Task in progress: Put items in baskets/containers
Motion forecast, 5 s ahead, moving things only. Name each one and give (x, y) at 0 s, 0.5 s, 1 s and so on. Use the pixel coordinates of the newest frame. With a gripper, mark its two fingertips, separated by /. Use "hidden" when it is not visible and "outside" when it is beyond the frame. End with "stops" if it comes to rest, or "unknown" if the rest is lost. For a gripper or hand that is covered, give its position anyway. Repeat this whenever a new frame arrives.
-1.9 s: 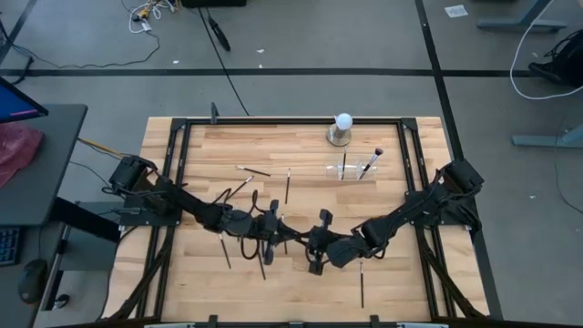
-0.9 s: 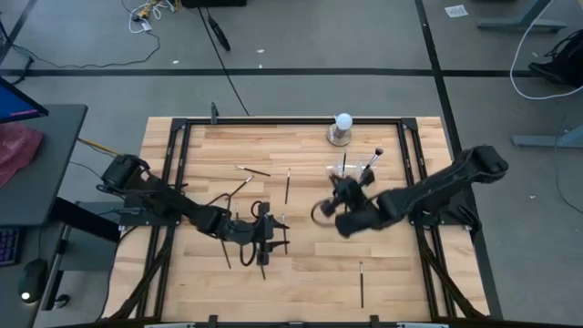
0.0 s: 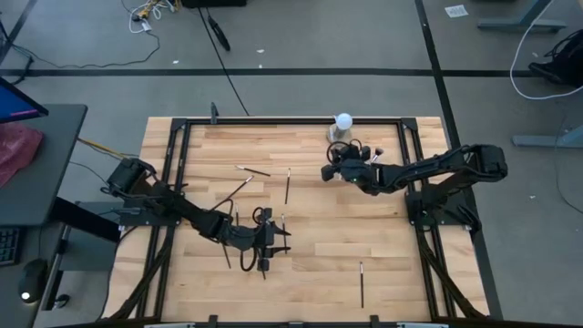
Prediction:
robot's left gripper: (291, 235)/(290, 247) (291, 234)/(291, 246) (291, 234)/(291, 246) (291, 234)/(291, 246) (282, 238)/(282, 250) (231, 217)/(234, 228) (240, 193)/(246, 204) (241, 182)/(247, 191) (240, 174)/(246, 184) (241, 178)/(245, 185) (244, 182)/(246, 185)
robot's right gripper: (331, 150)/(332, 150) (332, 155)/(335, 154) (331, 150)/(339, 146) (324, 186)/(326, 181) (318, 234)/(318, 234) (306, 245)/(306, 244) (301, 239)/(301, 238) (300, 234)/(300, 234) stops

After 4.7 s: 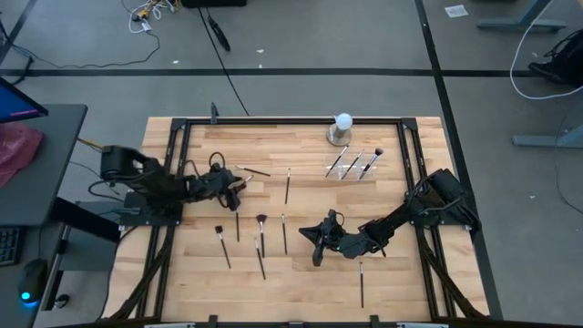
slim black makeup brush: (239, 189) (239, 187) (239, 189) (243, 194) (248, 197) (264, 212) (272, 226) (283, 231) (294, 234) (305, 237) (334, 200)
robot's left gripper: (242, 179)/(246, 185) (244, 184)/(245, 186) (246, 187)/(247, 187) (252, 197)/(252, 197) (258, 196)/(258, 197) (276, 215)/(275, 216) (283, 230)/(283, 231) (283, 231)/(283, 232) (283, 230)/(282, 232) (286, 220)/(283, 232) (283, 226)/(281, 237)
robot's right gripper: (299, 231)/(299, 230) (299, 232)/(299, 231) (301, 240)/(302, 240) (301, 241)/(302, 240) (301, 239)/(301, 239) (291, 234)/(294, 227) (284, 231)/(287, 223) (284, 235)/(286, 230) (285, 234)/(285, 233) (315, 236)/(315, 236) (356, 185)/(356, 185)

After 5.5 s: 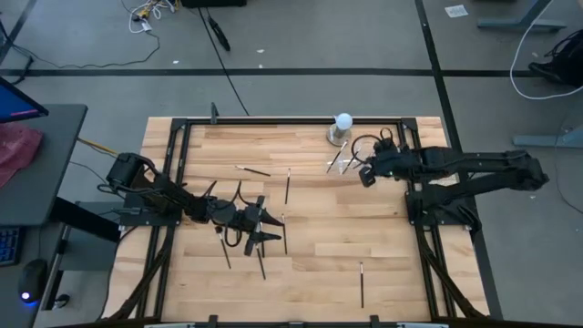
slim black makeup brush: (337, 158) (336, 157) (336, 157) (338, 159) (333, 159) (326, 157) stops
slim black makeup brush: (363, 162) (356, 158) (360, 159) (356, 162) (350, 163) (344, 162) stops
clear acrylic brush holder: (352, 165) (352, 164) (352, 164) (351, 166) (346, 166) (340, 164) stops
robot's left gripper: (283, 226)/(281, 237) (283, 226)/(281, 237) (284, 225)/(282, 236) (283, 225)/(281, 236) (283, 225)/(281, 236) (283, 225)/(281, 236) (283, 225)/(281, 236) (282, 228)/(280, 239) (255, 241)/(256, 252) (212, 244)/(218, 252) (211, 240)/(222, 248)
robot's right gripper: (368, 159)/(368, 159) (359, 155)/(359, 155) (365, 154)/(366, 154) (360, 160)/(360, 160) (350, 161)/(350, 161) (349, 162)/(352, 161) (347, 145)/(354, 141) (319, 198)/(321, 193) (303, 241)/(303, 240) (299, 241)/(300, 239) (298, 234)/(298, 232)

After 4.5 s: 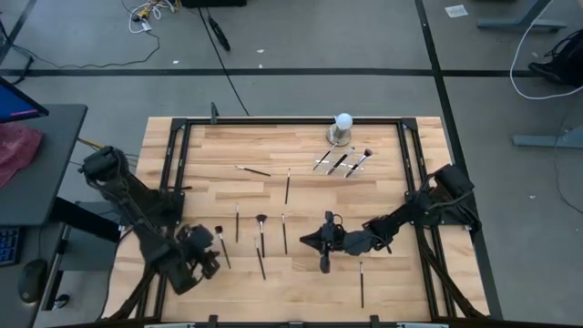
medium blush brush: (223, 247) (223, 247) (228, 242) (230, 241) (223, 242) (218, 248) (216, 255) (216, 255) (213, 256) stops
robot's left gripper: (212, 244)/(218, 252) (211, 240)/(222, 248) (219, 233)/(229, 240) (215, 229)/(229, 236) (218, 228)/(230, 235) (213, 241)/(219, 249) (216, 251)/(218, 254) (216, 250)/(217, 253) (210, 248)/(217, 258) (214, 245)/(219, 252) (215, 249)/(216, 249)
robot's right gripper: (299, 241)/(300, 239) (298, 234)/(298, 232) (298, 233)/(298, 232) (298, 233)/(298, 232) (298, 233)/(298, 231) (298, 233)/(298, 231) (298, 229)/(299, 227) (299, 229)/(299, 227) (298, 224)/(298, 223) stops

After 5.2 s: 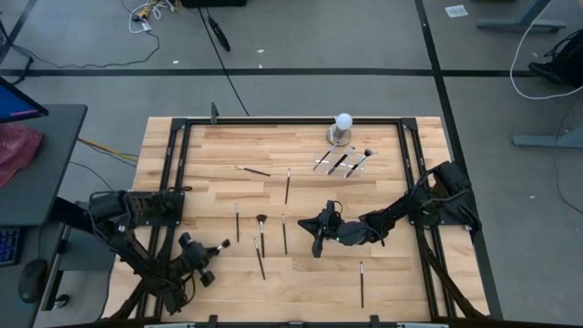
medium blush brush: (210, 254) (214, 255) (220, 255) (230, 258) (242, 264) (247, 263) (253, 264) (307, 224) (358, 180) (356, 163) (354, 151)
robot's left gripper: (217, 250)/(217, 250) (222, 251)/(222, 252) (228, 248)/(228, 249) (238, 265)/(238, 265) (250, 263)/(250, 264) (253, 263)/(253, 264) (256, 257)/(256, 260) (256, 229)/(258, 243) (257, 225)/(259, 238) stops
robot's right gripper: (297, 223)/(298, 222) (297, 223)/(298, 222) (294, 235)/(295, 232) (267, 264)/(264, 254) (263, 264)/(260, 257) (261, 259)/(260, 256) (262, 261)/(262, 261) (299, 246)/(299, 246) (372, 186)/(372, 185) (377, 160)/(377, 159) (366, 164)/(366, 164)

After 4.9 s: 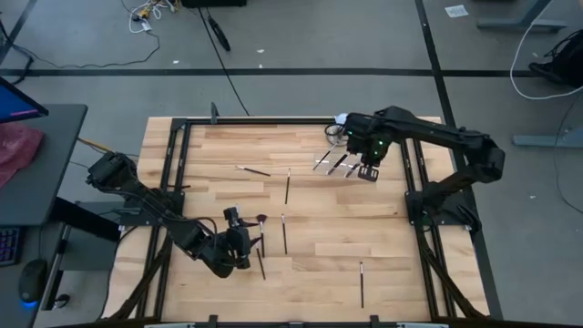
medium blush brush: (353, 150) (358, 156) (363, 162) stops
fan makeup brush: (262, 235) (262, 235) (262, 235) (262, 235) (262, 235) (262, 235) (261, 233) (258, 230) (259, 229) (265, 226) (274, 221)
slim black makeup brush: (260, 259) (260, 259) (260, 259) (260, 259) (260, 259) (259, 259) (259, 259) (248, 266) (237, 276) (230, 285) (226, 289)
robot's left gripper: (259, 224)/(262, 236) (259, 224)/(262, 236) (259, 225)/(262, 237) (259, 224)/(262, 236) (257, 221)/(262, 233) (255, 228)/(262, 237) (259, 224)/(266, 232) (258, 228)/(259, 229) (257, 231)/(258, 232) (273, 226)/(273, 227) (276, 226)/(276, 227)
robot's right gripper: (367, 164)/(367, 164) (363, 165)/(364, 162) (368, 147)/(371, 140) (333, 158)/(335, 154) (302, 234)/(302, 234) (291, 255)/(291, 254) (283, 254)/(284, 247) (284, 256)/(285, 247) (287, 260)/(287, 250) (296, 260)/(298, 251) (295, 240)/(299, 233)

